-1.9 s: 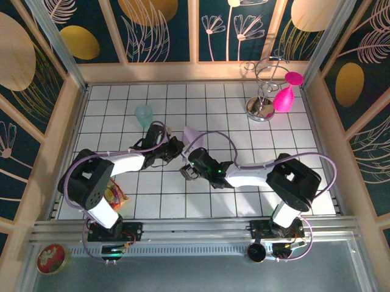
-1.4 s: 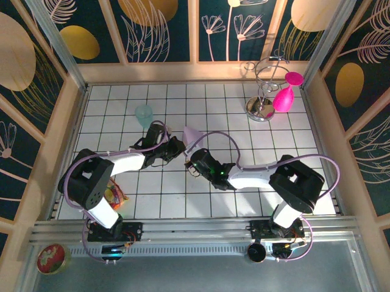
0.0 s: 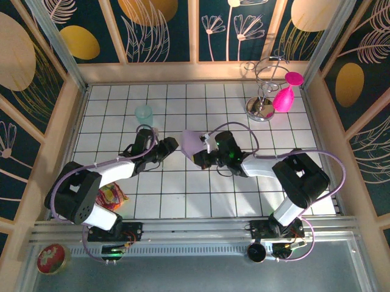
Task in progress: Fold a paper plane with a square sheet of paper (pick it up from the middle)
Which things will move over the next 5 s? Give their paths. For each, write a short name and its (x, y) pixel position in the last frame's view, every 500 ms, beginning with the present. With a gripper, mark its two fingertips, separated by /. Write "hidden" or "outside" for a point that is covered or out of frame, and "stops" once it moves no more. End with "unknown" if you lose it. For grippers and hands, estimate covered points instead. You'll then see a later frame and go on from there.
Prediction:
robot's left gripper: (169, 150)/(177, 144) (173, 153)/(180, 147) (176, 156)/(182, 150) (177, 154)/(184, 149) (182, 151)/(187, 148) (188, 150)/(192, 148) (190, 150)/(194, 148) (190, 152)/(193, 151) (189, 153)/(192, 152) stops
robot's right gripper: (192, 157)/(192, 157) (190, 162)/(190, 162) (193, 161)/(193, 161) (197, 160)/(197, 160) (199, 159)/(199, 159) stops

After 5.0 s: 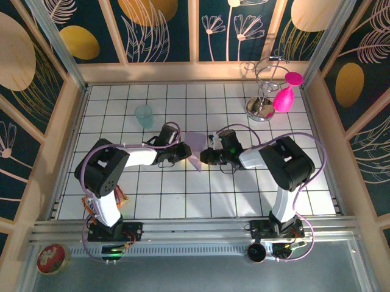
robot's right gripper: (199, 157)/(199, 157) (201, 147)/(204, 148) (190, 154)/(191, 154) (191, 159)/(191, 159) (191, 160)/(191, 160) (192, 160)/(192, 160) (192, 160)/(192, 160) (192, 161)/(192, 161) (197, 167)/(198, 167) (198, 161)/(198, 161) (194, 162)/(195, 162)

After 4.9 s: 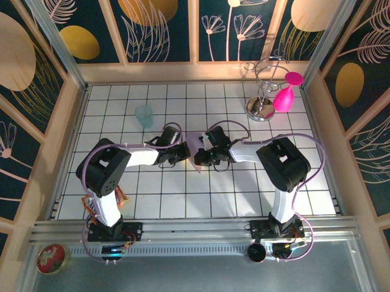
robot's left gripper: (188, 154)/(188, 154) (188, 154)/(188, 154) (188, 154)/(188, 154) (188, 154)/(188, 154) (184, 152)/(185, 152) (174, 145)/(177, 144) (185, 149)/(187, 148) (184, 155)/(188, 152) (183, 156)/(188, 152) (185, 153)/(189, 149) (185, 153)/(189, 149)
robot's right gripper: (195, 162)/(195, 162) (198, 171)/(199, 171) (198, 159)/(198, 159) (197, 161)/(197, 161) (197, 160)/(197, 160) (197, 160)/(197, 160) (198, 158)/(198, 158) (197, 153)/(199, 154) (198, 156)/(201, 157) stops

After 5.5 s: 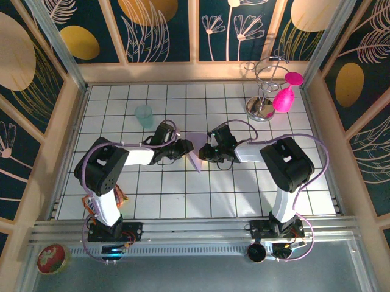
lilac folded paper: (196, 150) (196, 150) (194, 149) (185, 147) (182, 147) stops
robot's left gripper: (189, 151)/(193, 148) (188, 149)/(191, 147) (188, 149)/(188, 149) (179, 143)/(179, 143) (179, 144)/(179, 144) (179, 145)/(179, 145) (179, 145)/(180, 145) (178, 144)/(181, 142) (177, 142)/(180, 140) stops
robot's right gripper: (199, 156)/(201, 156) (199, 156)/(201, 156) (200, 154)/(205, 155) (208, 142)/(218, 142) (189, 157)/(198, 154) (184, 160)/(191, 157) (187, 159)/(191, 157) stops

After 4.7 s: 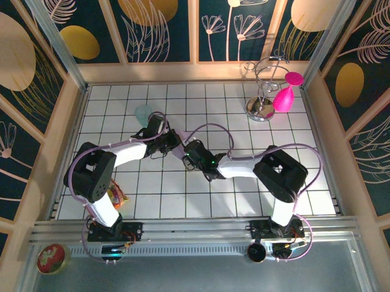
lilac folded paper: (181, 146) (180, 145) (181, 149) (182, 152) (184, 154) (188, 155) stops
robot's left gripper: (179, 141)/(179, 141) (179, 141)/(180, 141) (173, 142)/(178, 138) (162, 136)/(170, 130) (174, 149)/(181, 143) (180, 153)/(187, 148) (183, 153)/(191, 149) stops
robot's right gripper: (186, 158)/(191, 155) (187, 158)/(192, 156) (189, 160)/(190, 159) (188, 163)/(189, 162) (193, 162)/(193, 162) (197, 161)/(197, 161) (196, 160)/(196, 160) (197, 161)/(197, 161) (196, 160)/(198, 161) (199, 156)/(203, 157) (196, 162)/(199, 161)

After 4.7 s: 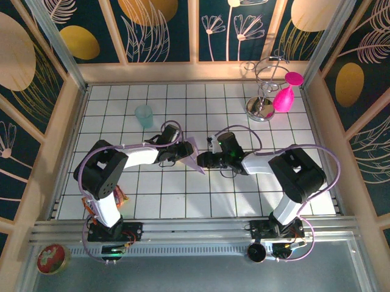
robot's left gripper: (182, 154)/(190, 151) (182, 154)/(189, 151) (182, 154)/(189, 151) (182, 154)/(189, 151) (182, 143)/(188, 139) (192, 151)/(194, 150) (192, 155)/(194, 154) (194, 154)/(196, 153) (197, 152)/(198, 151) stops
robot's right gripper: (196, 160)/(200, 160) (197, 162)/(200, 162) (196, 162)/(198, 162) (197, 162)/(198, 162) (197, 164)/(198, 164) (198, 164)/(198, 164) (199, 165)/(199, 165) (201, 164)/(201, 164) (201, 164)/(201, 164) (201, 163)/(203, 164) (205, 161)/(208, 162)

